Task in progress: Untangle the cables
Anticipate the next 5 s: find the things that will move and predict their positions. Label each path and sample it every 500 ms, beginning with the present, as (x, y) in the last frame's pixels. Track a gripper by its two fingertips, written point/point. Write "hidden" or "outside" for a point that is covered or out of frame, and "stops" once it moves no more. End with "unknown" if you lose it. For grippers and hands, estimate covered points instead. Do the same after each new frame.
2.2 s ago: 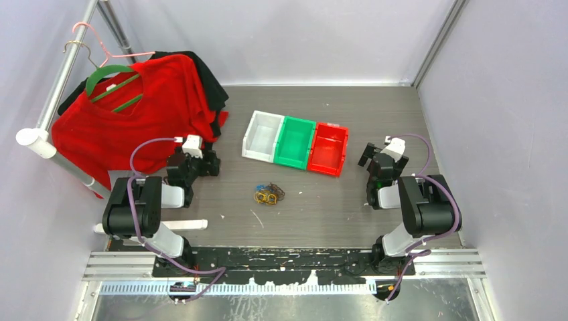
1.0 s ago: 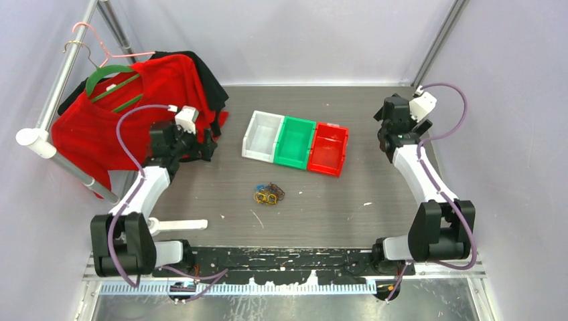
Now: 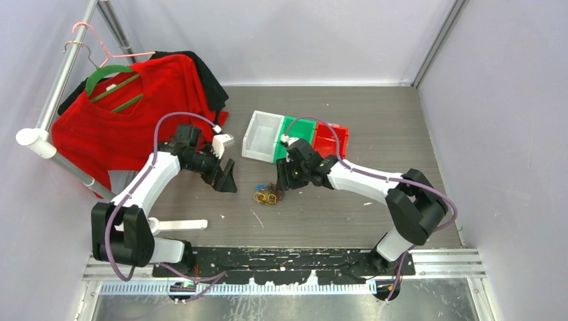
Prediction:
black cable: (275, 192) (271, 190) (265, 187) (254, 190) (249, 189) (250, 186) (249, 186) (248, 188) (249, 189) (248, 189) (248, 180)
brown cable: (276, 192) (272, 192) (266, 190) (254, 192) (249, 192) (251, 190) (251, 190) (250, 193) (251, 196) (250, 195) (258, 196)
yellow cable: (265, 198) (261, 192) (265, 192) (252, 196) (247, 194) (250, 194) (251, 194) (250, 196) (251, 200) (249, 199) (256, 200)
blue cable: (264, 191) (263, 189) (265, 190) (253, 192) (248, 191) (249, 191) (248, 191) (247, 193) (248, 196) (245, 195) (252, 195)
robot's left gripper: (225, 179)/(237, 190) (230, 181)/(240, 191) (233, 175)/(243, 183) (243, 174)/(249, 179) (249, 179)/(250, 181) (246, 177)/(247, 177) (244, 172)/(245, 172) (243, 170)/(243, 170) (243, 175)/(243, 175) (245, 175)/(245, 176) (242, 161)/(242, 162)
robot's right gripper: (277, 187)/(287, 185) (276, 186)/(276, 186) (267, 182)/(267, 182) (256, 183)/(256, 183) (251, 181)/(251, 181) (252, 178)/(252, 178) (245, 174)/(259, 168) (242, 172)/(255, 166) (252, 181)/(264, 176) (238, 177)/(251, 173) (248, 183)/(260, 180)

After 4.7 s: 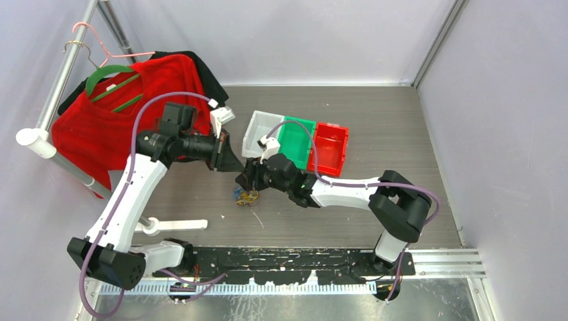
black cable: (247, 187) (249, 174) (233, 136) (223, 110) (233, 135) (235, 143) (248, 134) (258, 127) (261, 129) (261, 136) (260, 141)
brown cable: (248, 194) (266, 198) (278, 201) (283, 201) (290, 200) (298, 198) stops
yellow cable: (247, 198) (265, 203) (277, 205) (281, 206) (283, 205) (285, 203) stops
blue cable: (241, 193) (262, 197) (274, 200) (278, 200) (283, 197) (287, 195) stops
robot's left gripper: (244, 168)/(245, 169) (236, 152)/(237, 152) (218, 112)/(219, 112) (208, 80)/(209, 80) (224, 114)/(225, 115) (230, 126)/(231, 127) (247, 114)/(247, 114) (255, 94)/(256, 94) (258, 105)/(259, 106) (261, 118)/(262, 119) (259, 129)/(260, 129)
robot's right gripper: (237, 178)/(249, 175) (261, 189)/(273, 188) (271, 192)/(283, 190) (274, 194)/(288, 192) (266, 172)/(287, 166) (256, 164)/(275, 156) (279, 151)/(296, 149) (288, 153)/(304, 153) (292, 153)/(307, 154) stops

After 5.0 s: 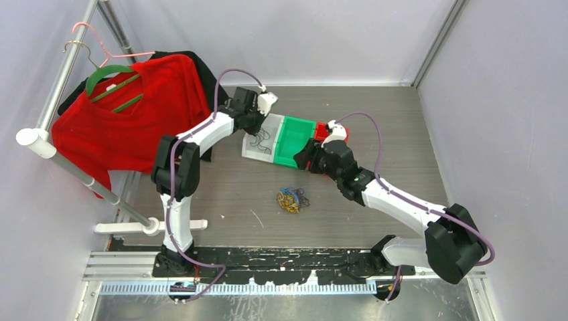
brown cable: (300, 198) (300, 198) (300, 198) (300, 198) (300, 198) (300, 197) (300, 196) (298, 196) (296, 193) (284, 189) (267, 185)
blue cable: (290, 195) (290, 195) (290, 195) (290, 195) (290, 195) (290, 195) (290, 195) (289, 196) (288, 195) (283, 197) (272, 200)
robot's left gripper: (258, 129)/(260, 130) (249, 120)/(259, 128) (242, 147)/(251, 156) (245, 166)/(251, 173) (248, 172)/(253, 180) (248, 173)/(254, 180) (247, 172)/(253, 180) (247, 173)/(253, 180) (246, 173)/(252, 181) (245, 173)/(251, 181) (244, 177)/(249, 185)
robot's right gripper: (295, 156)/(309, 158) (296, 164)/(310, 166) (297, 190)/(310, 191) (298, 192)/(298, 192) (275, 174)/(275, 174) (301, 197)/(315, 198) (300, 198)/(300, 198) (274, 184)/(277, 184) (299, 195)/(313, 196) (292, 186)/(292, 186) (268, 188)/(268, 188)

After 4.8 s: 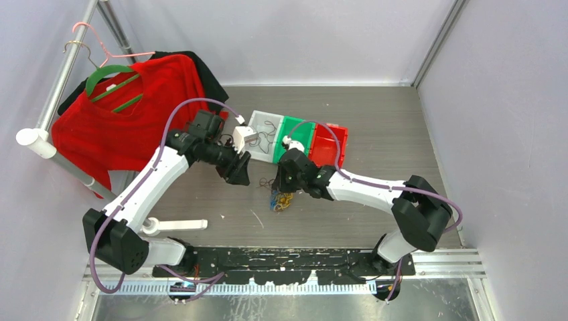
brown cable: (270, 186) (259, 184) (255, 184) (252, 181) (251, 178) (247, 173) (242, 167) (235, 160) (231, 152) (232, 151) (240, 161)
yellow cable: (283, 201) (267, 202) (263, 202) (260, 202) (258, 201) (256, 199) (253, 196) stops
blue cable: (277, 200) (261, 200) (257, 204) (254, 204) stops
robot's left gripper: (244, 175)/(250, 183) (244, 179)/(249, 187) (246, 183)/(247, 185) (243, 175)/(243, 176) (243, 170)/(243, 171) (239, 162)/(240, 162) (230, 149)/(231, 149) (205, 112)/(206, 113) (198, 101)/(199, 101) (199, 96)/(200, 97) (219, 152)/(226, 158)
robot's right gripper: (274, 186)/(274, 186) (260, 182)/(260, 182) (255, 185)/(255, 185) (255, 184)/(268, 182) (248, 188)/(261, 182) (248, 183)/(257, 180) (252, 190)/(261, 187) (257, 190)/(260, 189) (252, 189)/(264, 184) (242, 178)/(243, 177) (239, 168)/(239, 168)

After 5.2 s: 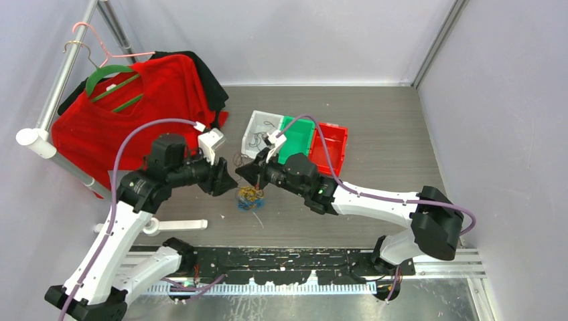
brown cable: (245, 168) (231, 166) (227, 162) (229, 163) (233, 179) (233, 187) (232, 190) (231, 190) (231, 190) (229, 189) (228, 183)
yellow cable: (250, 193) (248, 194) (244, 197) (243, 201) (242, 205) stops
robot's left gripper: (229, 175)/(237, 183) (227, 178)/(236, 188) (233, 178)/(234, 178) (231, 172)/(232, 173) (229, 166)/(230, 166) (227, 174)/(233, 181) (209, 171)/(223, 181) stops
robot's right gripper: (237, 169)/(237, 169) (228, 163)/(228, 163) (223, 160)/(223, 160) (227, 159)/(227, 159) (237, 163)/(239, 161) (250, 182)/(263, 176) (243, 183)/(253, 179) (241, 182)/(242, 182) (228, 157)/(230, 156) (236, 186)/(249, 179) (241, 176)/(241, 176)

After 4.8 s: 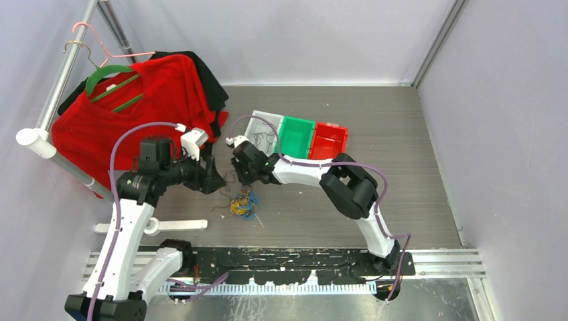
brown cable: (228, 189) (228, 170) (228, 157) (227, 158) (224, 164) (224, 160) (221, 158) (221, 158) (226, 156) (250, 134) (260, 130)
yellow cable: (240, 206) (240, 205) (241, 202) (242, 196) (242, 190) (238, 189) (235, 188) stops
blue cable: (248, 207) (248, 206) (247, 205) (244, 203) (241, 199) (240, 197) (238, 190) (236, 186) stops
robot's left gripper: (209, 174)/(225, 182) (208, 175)/(224, 181) (213, 170)/(228, 178) (217, 160)/(231, 168) (226, 161)/(227, 162) (227, 157)/(227, 158) (223, 147)/(224, 148) (222, 149)/(222, 150) (223, 144)/(223, 145) (248, 122)/(249, 122) (262, 117)/(262, 117)
robot's right gripper: (240, 179)/(243, 178) (236, 165)/(237, 165) (230, 148)/(230, 147) (226, 140)/(226, 140) (218, 148)/(218, 148) (229, 168)/(238, 159) (224, 183)/(235, 170) (229, 177)/(241, 166) (237, 173)/(247, 164) (279, 176)/(297, 172) (295, 172)/(314, 171)

